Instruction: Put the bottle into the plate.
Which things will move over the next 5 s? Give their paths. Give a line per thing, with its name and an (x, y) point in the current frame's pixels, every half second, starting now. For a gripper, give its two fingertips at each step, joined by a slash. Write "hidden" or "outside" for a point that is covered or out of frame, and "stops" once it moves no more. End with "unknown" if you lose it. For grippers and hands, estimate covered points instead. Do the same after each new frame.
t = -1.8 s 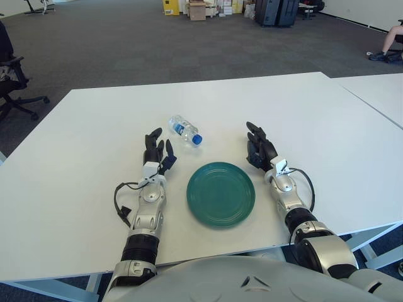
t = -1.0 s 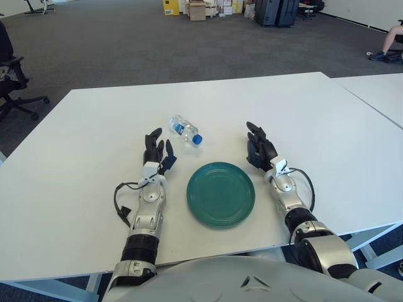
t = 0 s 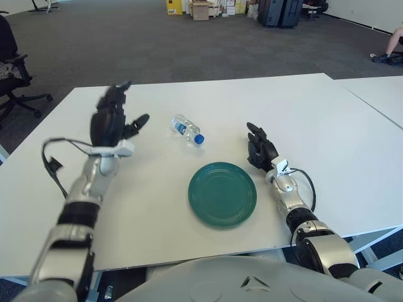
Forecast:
left gripper: (148, 115)/(130, 82) (150, 113)/(150, 77) (152, 110)/(169, 73) (155, 119)/(181, 83) (154, 130)/(184, 97) (155, 132)/(185, 97) (164, 131)/(193, 94) (175, 130)/(200, 90) (183, 131)/(203, 86) (182, 134)/(203, 92) (176, 141)/(199, 105)

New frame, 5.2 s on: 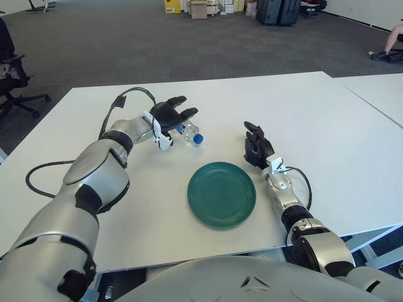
clear plastic bottle with blue cap: (186, 129) (186, 129) (186, 129) (186, 129) (186, 129) (185, 130) (184, 130) (181, 129) (180, 131) (178, 134) (176, 135)
left gripper: (173, 144)/(197, 110) (169, 143)/(195, 120) (171, 143)/(198, 120) (176, 142)/(202, 117) (177, 139)/(198, 116) (178, 138)/(193, 121) (176, 137)/(191, 122) (174, 136)/(188, 121) (173, 137)/(188, 122) (172, 140)/(188, 123) (171, 140)/(188, 124)

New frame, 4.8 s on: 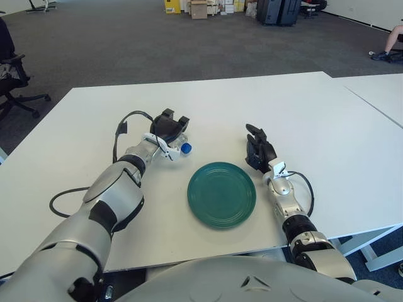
clear plastic bottle with blue cap: (176, 135) (176, 136) (175, 135) (171, 125) (166, 103) (175, 85) (194, 85) (209, 102) (218, 130) (219, 153) (218, 163)
left gripper: (171, 140)/(188, 124) (171, 141)/(188, 125) (170, 140)/(187, 124) (165, 131)/(181, 114) (161, 113)/(174, 93) (171, 102)/(183, 73) (186, 103)/(203, 73) (197, 116)/(222, 92) (205, 137)/(233, 125) (206, 155)/(236, 152) (206, 161)/(238, 164)

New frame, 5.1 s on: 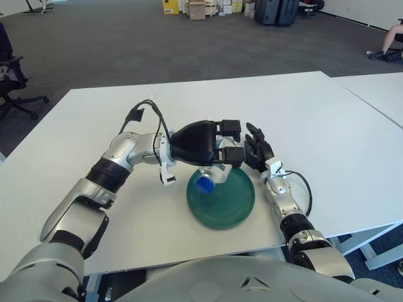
clear plastic bottle with blue cap: (218, 164) (216, 166) (215, 169) (216, 176) (219, 185) (219, 184) (218, 183) (218, 181) (226, 194) (248, 227) (262, 247)
left gripper: (207, 162)/(238, 165) (205, 164)/(236, 169) (204, 166)/(234, 172) (206, 173)/(234, 179) (209, 183)/(235, 184) (209, 182)/(235, 184) (209, 181)/(236, 183) (207, 179)/(236, 181) (206, 177)/(243, 170) (206, 170)/(251, 136) (203, 157)/(239, 99)
right gripper: (246, 142)/(247, 123) (245, 141)/(247, 123) (245, 141)/(247, 123) (246, 141)/(247, 124) (248, 142)/(247, 124) (247, 142)/(246, 124) (247, 140)/(245, 124) (244, 136)/(244, 122) (244, 132)/(244, 120) (245, 135)/(245, 119) (245, 140)/(243, 122)

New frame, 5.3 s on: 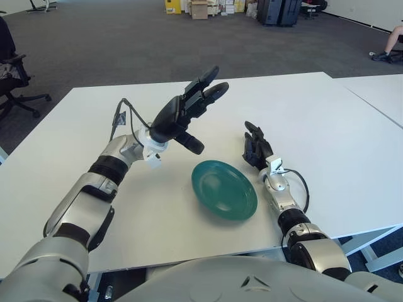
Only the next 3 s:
green plate: (224, 190) (213, 189) (207, 191) (210, 196) stops
left gripper: (201, 151)/(228, 85) (204, 151)/(227, 87) (202, 147)/(221, 82) (193, 122)/(199, 56) (183, 100)/(180, 33) (176, 95)/(174, 30) (174, 95)/(174, 30)

